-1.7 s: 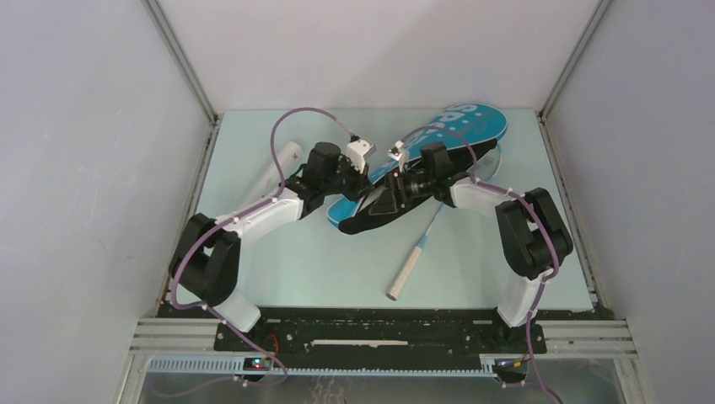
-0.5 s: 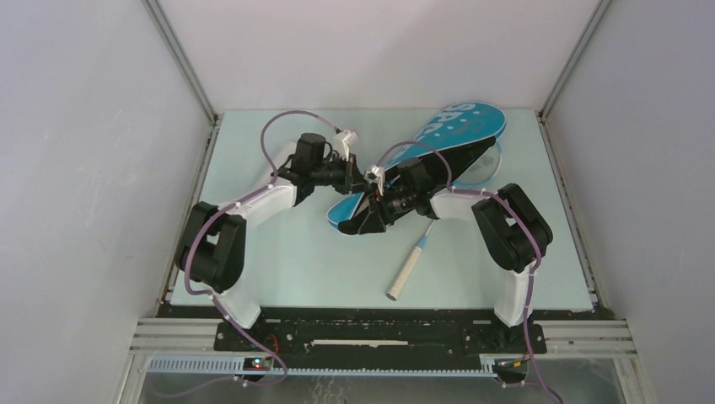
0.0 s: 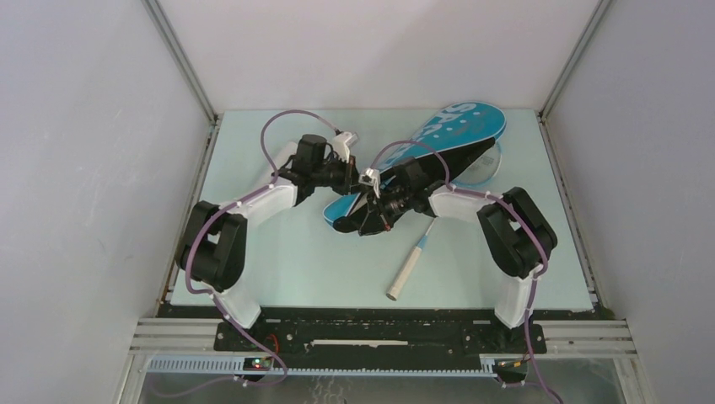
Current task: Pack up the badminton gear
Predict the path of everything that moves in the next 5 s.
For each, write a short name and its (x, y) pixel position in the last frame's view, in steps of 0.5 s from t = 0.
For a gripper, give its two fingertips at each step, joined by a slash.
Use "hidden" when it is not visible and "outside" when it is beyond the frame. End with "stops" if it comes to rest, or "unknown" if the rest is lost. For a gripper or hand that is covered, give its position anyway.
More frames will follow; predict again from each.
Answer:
blue and black racket bag: (429, 162) (430, 161) (429, 161) (425, 163) (413, 167) (405, 168) (403, 169) (403, 169) (403, 167) (403, 164) (404, 160)
blue badminton racket with white grip: (444, 206) (444, 206) (444, 206) (444, 206) (444, 206) (444, 206) (444, 206) (449, 207) (458, 212) (463, 223) (467, 233)
blue badminton racket with white grip: (428, 163) (428, 162) (427, 162) (424, 161) (416, 159) (409, 158) stops
robot's left gripper: (369, 188)/(369, 188) (364, 183)/(364, 183) (364, 182)/(364, 182) (359, 184)/(359, 184) (347, 178)/(347, 178) (338, 174)/(338, 174) (340, 176)/(340, 176) (341, 176)/(341, 176) (340, 176)/(340, 176) (338, 164)/(338, 164) (342, 164)/(342, 164)
robot's right gripper: (358, 233)/(358, 233) (365, 249)/(365, 249) (367, 260)/(373, 250) (368, 245)/(378, 227) (408, 209)/(429, 203) (434, 202)/(453, 206) (443, 197)/(455, 199) (456, 195)/(457, 195) (467, 203)/(467, 203) (467, 207)/(467, 207) (472, 224)/(472, 224)

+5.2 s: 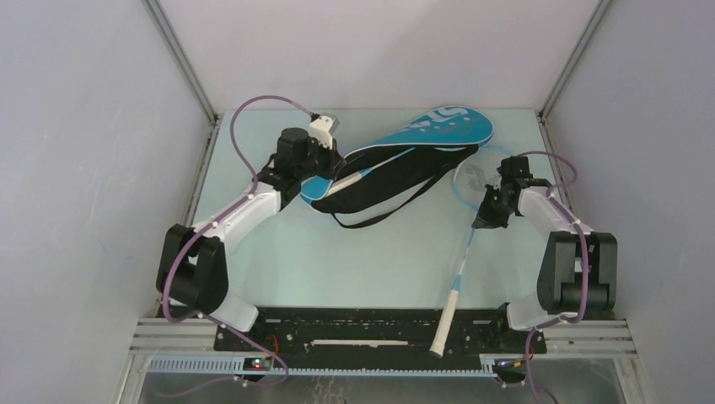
blue and black racket bag: (406, 157) (414, 155) (420, 153) (423, 155) (423, 159) (420, 166) (413, 172) stops
blue badminton racket with white grip: (471, 235) (466, 242) (456, 243) (440, 235) (433, 216) (431, 193) (430, 176) (421, 175) stops
blue badminton racket with white grip: (410, 151) (418, 149) (423, 148) (426, 149) (426, 153) (423, 160) (416, 168) stops
robot's left gripper: (345, 161)/(345, 161) (354, 152)/(354, 152) (366, 158)/(366, 158) (371, 162)/(371, 162) (373, 178)/(373, 178) (378, 193)/(378, 193) (382, 201)/(382, 201) (388, 213)/(388, 213) (390, 213)/(390, 213) (385, 211)/(385, 211) (384, 209)/(384, 209)
robot's right gripper: (475, 226)/(475, 226) (472, 233)/(472, 233) (453, 233)/(453, 233) (439, 223)/(439, 223) (437, 198)/(437, 198) (436, 178)/(436, 178) (437, 165)/(437, 165) (430, 160)/(430, 160) (420, 155)/(428, 165) (412, 176)/(422, 188) (388, 199)/(395, 207)

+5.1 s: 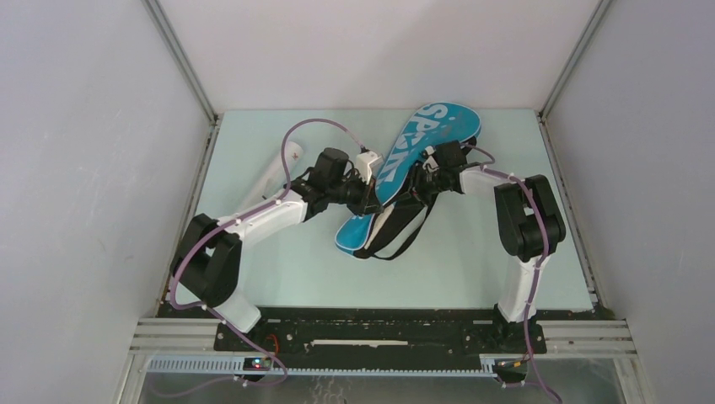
blue and black racket bag: (413, 173) (412, 173) (411, 173) (414, 172) (416, 171) (416, 170) (415, 169) (415, 169) (415, 171) (416, 192) (425, 198)
blue badminton racket with white grip: (418, 174) (417, 174) (417, 174) (420, 173) (422, 171) (423, 169) (423, 167) (423, 167) (425, 165) (435, 176) (438, 182)
blue badminton racket with white grip: (416, 173) (414, 173) (415, 173) (418, 171) (419, 168) (420, 166) (420, 165) (420, 165) (423, 164) (433, 176) (437, 182)
robot's left gripper: (383, 209)/(383, 209) (387, 209)/(387, 209) (387, 209)/(387, 209) (387, 204)/(387, 204) (385, 200)/(385, 200) (382, 187)/(382, 187) (382, 186)/(382, 186) (382, 188)/(382, 188) (377, 189)/(377, 189) (370, 200)/(372, 203) (358, 184)/(370, 203)
robot's right gripper: (388, 201)/(392, 205) (387, 197)/(387, 197) (382, 195)/(385, 200) (390, 200)/(404, 214) (407, 212)/(422, 220) (432, 193)/(447, 197) (436, 203)/(452, 207) (436, 200)/(439, 201) (449, 188)/(449, 188) (444, 146)/(444, 146) (442, 141)/(442, 141)

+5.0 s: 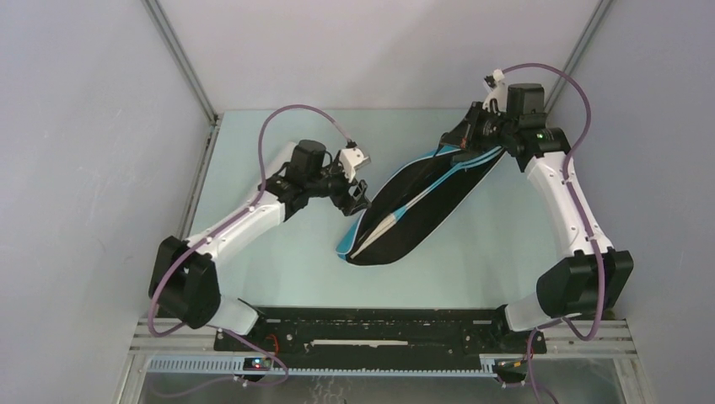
blue and black racket bag: (425, 198) (425, 198) (425, 198) (415, 191) (403, 189) (390, 192) (374, 201) (369, 204) stops
blue badminton racket with white grip: (438, 182) (438, 182) (438, 182) (433, 178) (423, 180) (409, 185) (391, 196) (387, 198) stops
blue badminton racket with white grip: (437, 182) (437, 182) (437, 182) (432, 177) (421, 178) (408, 183) (390, 193) (385, 196) stops
robot's left gripper: (358, 185)/(371, 204) (397, 161)/(405, 190) (423, 170)/(427, 182) (422, 177)/(422, 177) (400, 161)/(400, 161) (378, 173)/(378, 173) (357, 181)/(357, 181) stops
robot's right gripper: (442, 141)/(442, 141) (442, 144)/(442, 144) (444, 142)/(444, 142) (443, 144)/(443, 144) (438, 158)/(452, 159) (458, 174)/(474, 156) (476, 178)/(489, 153) (474, 193)/(480, 168) (477, 182)/(484, 157) (480, 180)/(486, 155) (477, 188)/(480, 163)

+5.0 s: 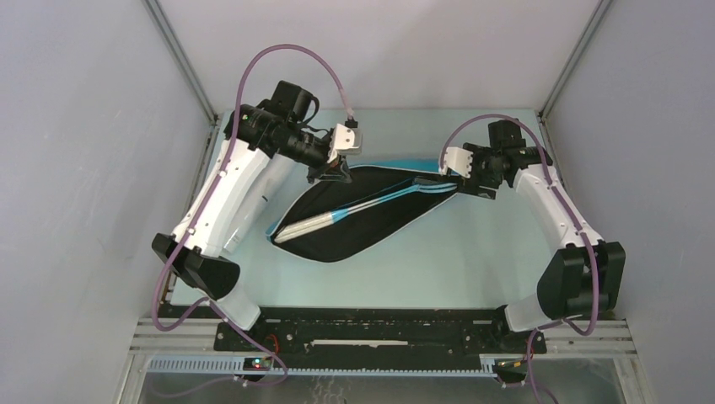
blue and black racket bag: (363, 206) (363, 206) (362, 204) (358, 195) (363, 178) (367, 161) (371, 153) (373, 153) (375, 160) (377, 167) (379, 173)
blue badminton racket with white grip: (382, 200) (382, 199) (381, 197) (376, 190) (380, 178) (384, 166) (387, 159) (387, 159) (385, 164) (384, 170) (382, 175)
blue badminton racket with white grip: (381, 198) (381, 197) (380, 195) (375, 188) (380, 175) (384, 162) (387, 156) (387, 156) (384, 163) (382, 170) (379, 177)
robot's left gripper: (352, 179)/(352, 179) (351, 181)/(351, 181) (351, 180)/(351, 180) (346, 176)/(346, 176) (339, 210)/(339, 210) (334, 231)/(334, 234) (333, 195)/(338, 226) (378, 176)/(384, 204) (422, 188)/(429, 211) (433, 179)/(436, 199) (422, 172)/(426, 196)
robot's right gripper: (476, 190)/(480, 165) (475, 181)/(479, 156) (473, 184)/(476, 159) (469, 171)/(469, 167) (476, 175)/(476, 173) (471, 180)/(471, 178) (465, 182)/(466, 180) (460, 189)/(461, 187) (450, 190)/(452, 189) (445, 202)/(446, 200) (449, 224)/(450, 223)

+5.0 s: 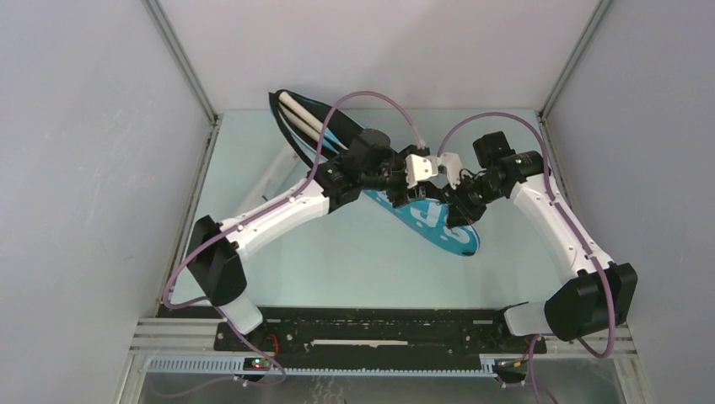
robot's left gripper: (422, 174)/(426, 198) (420, 197)/(420, 217) (421, 208)/(421, 222) (424, 204)/(424, 215) (424, 203)/(424, 214) (430, 198)/(430, 209) (432, 201)/(432, 212) (430, 201)/(429, 212) (431, 204)/(430, 207) (429, 204)/(429, 204) (420, 202)/(420, 202)
robot's right gripper: (449, 225)/(450, 223) (446, 224)/(447, 223) (443, 227)/(444, 226) (437, 229)/(438, 227) (435, 230)/(436, 229) stops

